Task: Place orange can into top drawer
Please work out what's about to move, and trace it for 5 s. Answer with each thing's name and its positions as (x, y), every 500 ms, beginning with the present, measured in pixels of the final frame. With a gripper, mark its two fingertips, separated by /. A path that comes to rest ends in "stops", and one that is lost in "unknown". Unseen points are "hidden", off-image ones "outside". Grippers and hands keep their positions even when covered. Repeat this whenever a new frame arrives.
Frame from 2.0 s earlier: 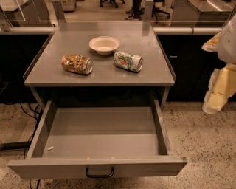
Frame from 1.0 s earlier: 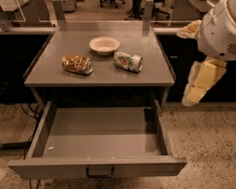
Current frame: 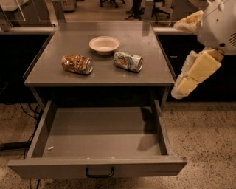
robot gripper: (177, 95)/(176, 26) (152, 91)/(158, 24) (123, 85)/(140, 26) (107, 82)/(132, 30) (101, 86)/(126, 33) (95, 88)/(116, 40) (88, 85)/(106, 44) (87, 84)/(105, 43) (84, 79)/(100, 39) (79, 74)/(93, 35) (76, 74)/(87, 35)

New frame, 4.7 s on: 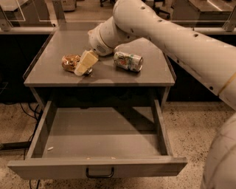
orange can: (77, 65) (77, 65) (77, 65) (77, 65) (77, 65) (74, 66) (72, 66) (71, 67) (72, 66) (75, 66) (86, 67)
robot gripper: (77, 73)/(90, 33) (75, 74)/(86, 35) (72, 76)/(82, 38) (71, 77)/(80, 43) (71, 79)/(78, 49) (70, 78)/(75, 56) (70, 75)/(73, 60) (70, 74)/(73, 60) (71, 74)/(73, 60) (73, 74)/(76, 59) (84, 75)/(88, 59)

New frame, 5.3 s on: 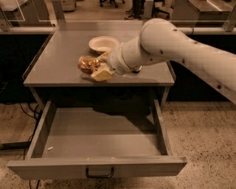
orange can: (95, 68) (105, 72) (107, 80) (106, 91) (106, 106) (105, 118) (103, 122) (103, 124) (102, 126) stops
robot gripper: (93, 77)/(97, 59) (103, 82)/(108, 63) (106, 90)/(111, 71) (105, 101)/(109, 82) (105, 116)/(109, 98) (104, 128)/(107, 110) (103, 131)/(106, 114) (102, 133)/(105, 116) (101, 135)/(105, 118) stops

